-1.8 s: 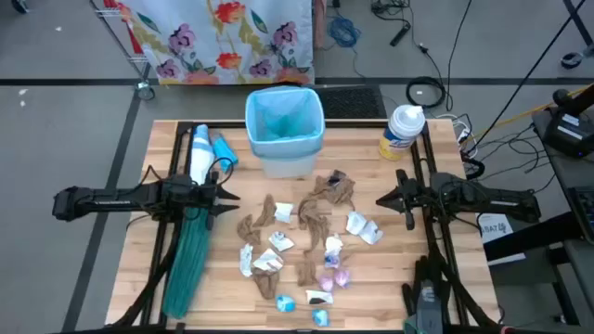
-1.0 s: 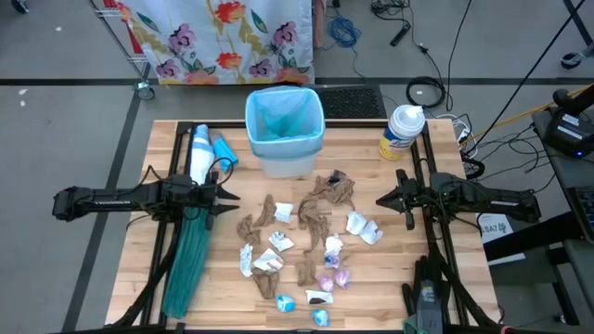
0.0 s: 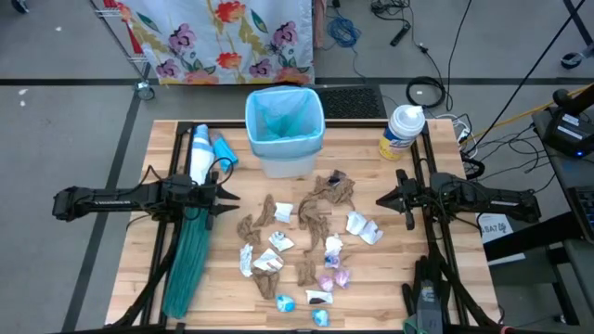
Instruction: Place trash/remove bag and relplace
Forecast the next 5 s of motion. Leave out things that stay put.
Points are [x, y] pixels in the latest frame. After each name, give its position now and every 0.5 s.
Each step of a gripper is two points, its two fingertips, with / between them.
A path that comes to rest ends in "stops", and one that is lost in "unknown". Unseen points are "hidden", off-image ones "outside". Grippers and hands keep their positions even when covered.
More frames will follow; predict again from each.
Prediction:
robot's left gripper: [241, 201]/[240, 208] [241, 201]/[240, 208] [241, 201]/[240, 208] [241, 201]/[240, 208] [241, 201]/[240, 208] [241, 201]/[240, 208] [241, 199]/[241, 205] [240, 188]/[242, 193] [235, 182]/[236, 185] [246, 207]/[248, 208] [240, 225]/[243, 226]

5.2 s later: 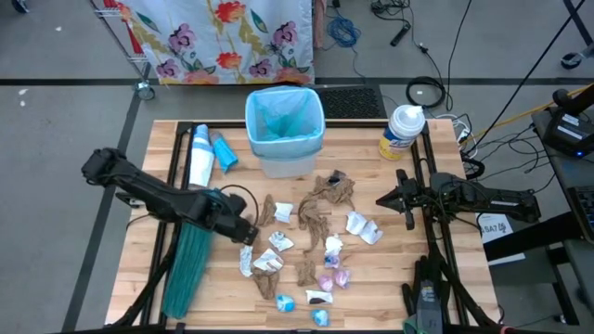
bunched brown stocking: [248, 230] [248, 230] [248, 231] [249, 233] [244, 226] [237, 203] [242, 145] [263, 113] [282, 112] [285, 132] [286, 136]
robot's left gripper: [243, 226]/[246, 227] [244, 219]/[253, 224] [238, 221]/[247, 227] [243, 221]/[251, 227] [245, 221]/[245, 221] [240, 198]/[240, 199] [246, 127]/[247, 128] [274, 102]/[274, 103] [281, 93]/[285, 99] [267, 96]/[273, 105] [241, 131]/[248, 138]

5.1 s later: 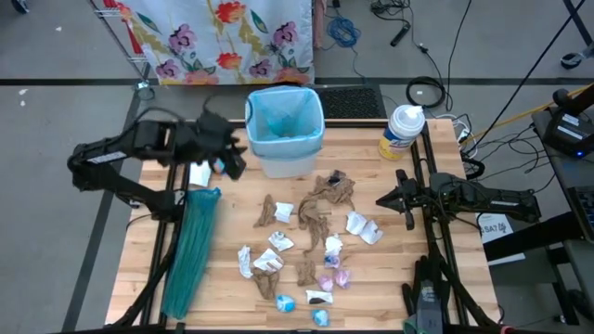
narrow brown stocking: [266, 212] [266, 212] [266, 212] [267, 213] [267, 214] [248, 197] [255, 156] [271, 110] [280, 118] [283, 127] [283, 127]
robot's left gripper: [240, 140]/[247, 148] [245, 191]/[252, 198] [256, 211]/[262, 217] [262, 211]/[267, 217] [261, 225]/[261, 226] [246, 207]/[246, 207] [238, 152]/[238, 153] [266, 111]/[267, 111] [277, 95]/[281, 98] [263, 112]/[268, 117] [244, 146]/[249, 151]

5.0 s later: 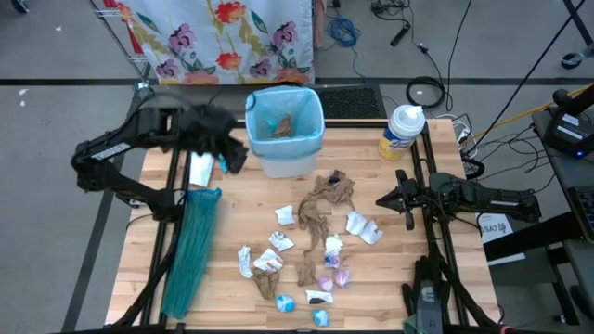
long crumpled white paper: [245, 262] [245, 262] [245, 262] hidden hidden hidden [233, 195] [246, 131] [260, 117] [267, 130] [268, 133]
robot's left gripper: [244, 146]/[249, 151] [236, 197]/[242, 201] [237, 241]/[244, 245] [242, 255]/[249, 259] [244, 259]/[249, 261] [243, 246]/[243, 246] [238, 192]/[238, 192] [246, 123]/[246, 123] [272, 98]/[275, 100] [263, 103]/[267, 107] [254, 137]/[259, 142]

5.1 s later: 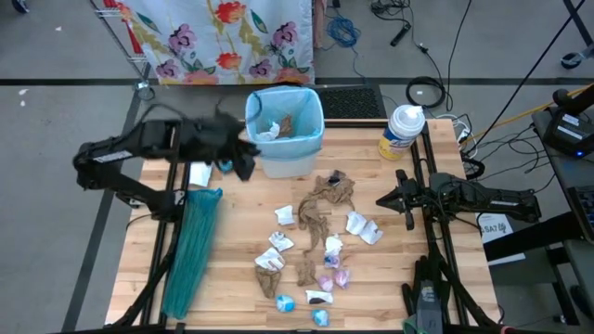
small square white paper: [284, 215] [284, 215] hidden hidden hidden [292, 220] [292, 221] [292, 223] [298, 184] [298, 123] [287, 111]
robot's left gripper: [258, 147]/[262, 152] [279, 207]/[283, 214] [292, 230]/[294, 237] [290, 222]/[291, 228] [286, 220]/[287, 226] [286, 218]/[286, 218] [286, 220]/[286, 220] [287, 221]/[287, 221] [296, 185]/[296, 185] [292, 122]/[292, 122] [279, 99]/[282, 105]

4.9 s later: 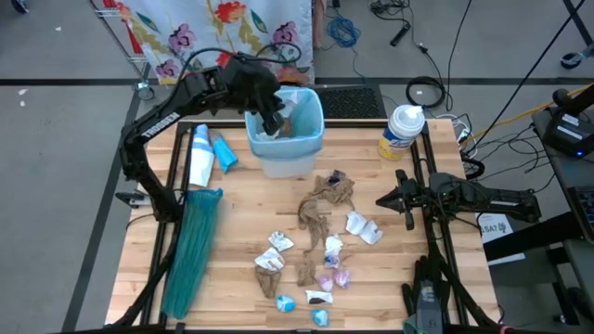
small square white paper: [289, 105] [280, 135] stops
robot's left gripper: [280, 102]/[283, 106] [268, 101]/[273, 109] [269, 107]/[274, 114] [269, 138]/[276, 144] [267, 186]/[275, 191] [275, 221]/[282, 228] [293, 205]/[297, 212] [298, 215]/[300, 221] [292, 229]/[294, 235] [260, 226]/[261, 232] [243, 230]/[244, 236]
robot's right gripper: [376, 203]/[375, 202] [376, 203]/[375, 202] [376, 203]/[375, 202] [376, 203]/[375, 202] [376, 203]/[375, 202] [376, 203]/[375, 202] [375, 202]/[375, 202] [375, 202]/[375, 202] [375, 191]/[375, 190] [361, 195]/[361, 195] [328, 207]/[329, 206]

